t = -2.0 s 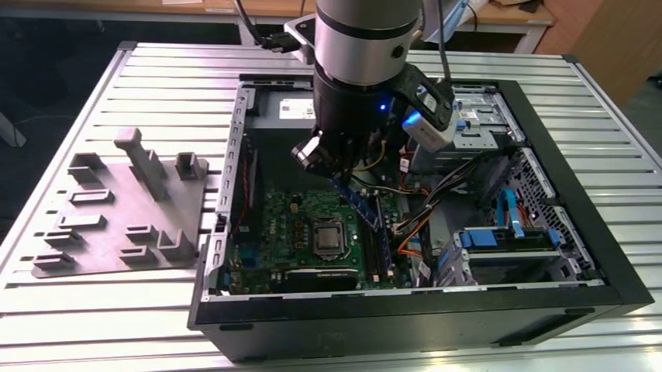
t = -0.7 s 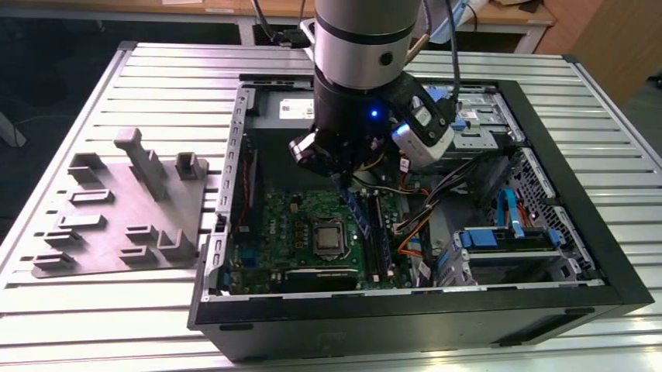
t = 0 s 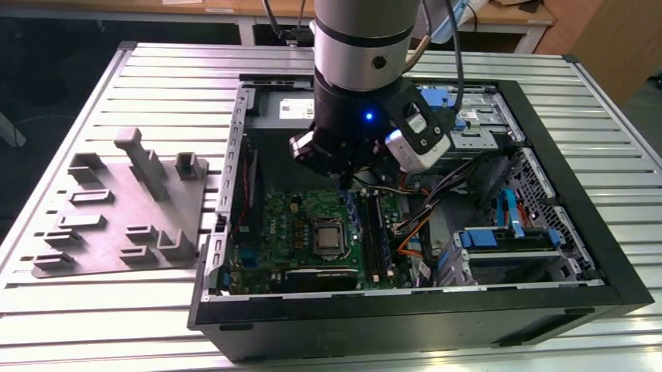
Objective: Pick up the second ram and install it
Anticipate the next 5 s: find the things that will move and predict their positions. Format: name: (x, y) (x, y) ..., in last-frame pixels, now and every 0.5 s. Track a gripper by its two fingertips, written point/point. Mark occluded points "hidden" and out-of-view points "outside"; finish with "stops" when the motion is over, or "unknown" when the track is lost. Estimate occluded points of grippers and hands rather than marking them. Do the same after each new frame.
blue RAM stick: (346, 194) (346, 195) (346, 196) (346, 196) (346, 197) (348, 198) (353, 200) (358, 202) (363, 204) (366, 206) (367, 209)
gripper: (345, 188)/(344, 188) (346, 189)/(345, 189) (346, 189)/(345, 189) (346, 190)/(345, 190) (347, 190)/(345, 190) (348, 191)/(347, 191) (353, 192)/(352, 192) (357, 193)/(356, 193) (362, 195)/(361, 195) stops

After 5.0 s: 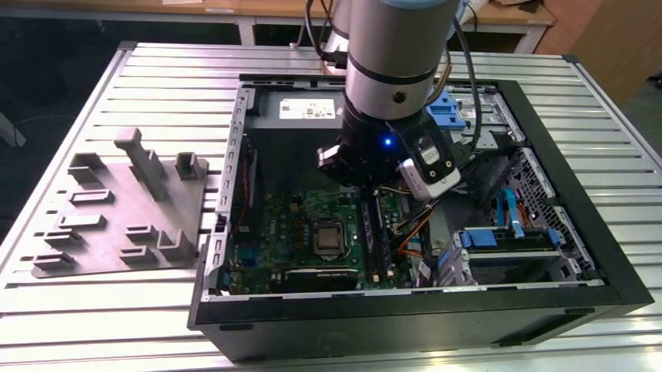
gripper: (366, 199)/(365, 199) (367, 200)/(366, 200) (368, 201)/(367, 201) (368, 202)/(367, 202) (368, 203)/(367, 203) (368, 203)/(367, 203) (368, 204)/(367, 204) (368, 206)/(367, 206) (368, 208)/(367, 208) stops

